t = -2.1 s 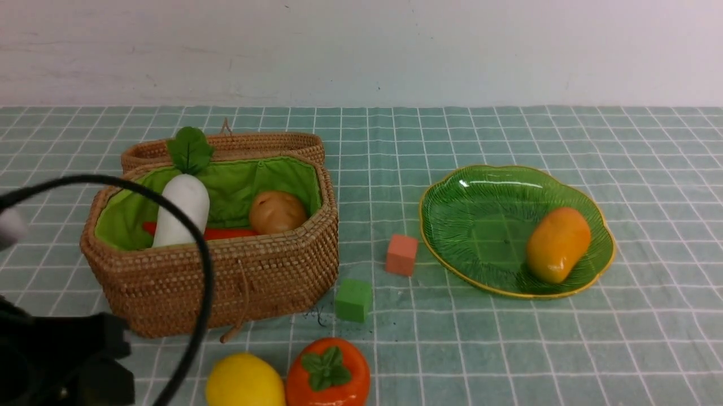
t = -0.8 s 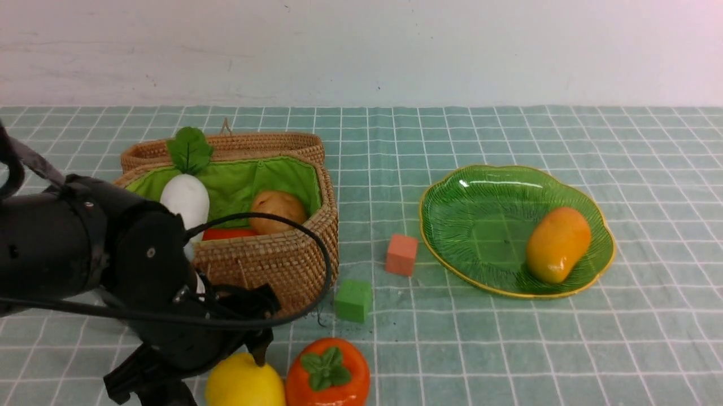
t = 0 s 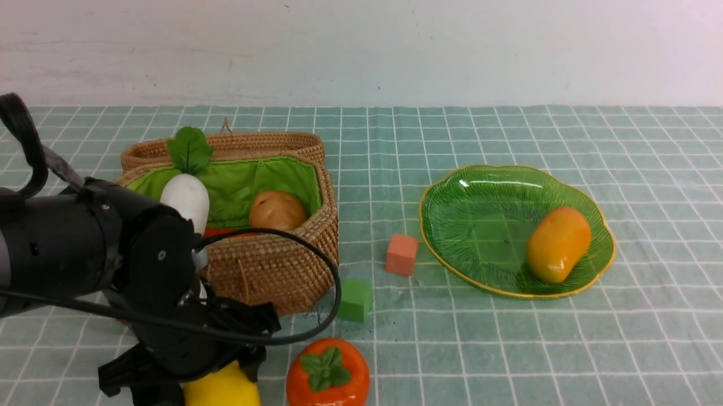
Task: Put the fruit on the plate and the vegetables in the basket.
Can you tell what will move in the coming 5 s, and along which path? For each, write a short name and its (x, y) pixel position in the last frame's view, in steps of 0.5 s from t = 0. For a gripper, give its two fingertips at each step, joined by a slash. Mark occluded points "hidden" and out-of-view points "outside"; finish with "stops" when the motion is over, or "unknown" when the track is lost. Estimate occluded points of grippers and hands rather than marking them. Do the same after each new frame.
yellow lemon: (221, 391) (220, 376) (332, 186) (388, 201) (444, 215) (491, 226) (498, 225) (491, 215) (488, 210) (489, 222) hidden
orange persimmon with green leaves: (328, 376) (328, 376) (328, 376) (328, 376) (328, 376) (328, 376) (328, 376) (328, 379) (351, 376) (351, 377) (398, 329)
robot's left gripper: (190, 401)/(250, 376) (187, 377)/(250, 357) (302, 179)/(360, 160) (468, 189)/(521, 189) (479, 199)/(529, 201) (448, 193)/(504, 200) (308, 212)/(371, 228) (277, 386)/(334, 390) (304, 386)/(354, 375) (318, 388)/(360, 377) (313, 314)/(358, 304)

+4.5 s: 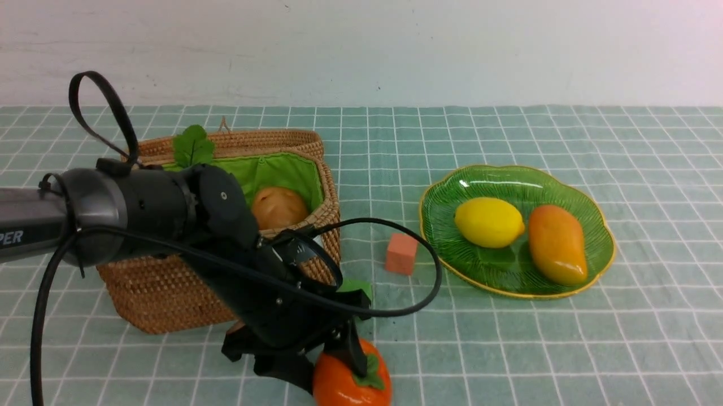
yellow lemon: (489, 222) hidden hidden hidden hidden (491, 191) stops
orange persimmon with green leaves: (351, 377) (398, 329) (445, 282) (491, 235) (477, 235) (469, 234) stops
robot's left gripper: (318, 388)/(360, 377) (313, 314)/(358, 304) (451, 208)/(493, 199) (466, 231)/(509, 220) (454, 227)/(509, 219) (358, 133)/(374, 133) (165, 328)/(165, 328) outside outside outside outside

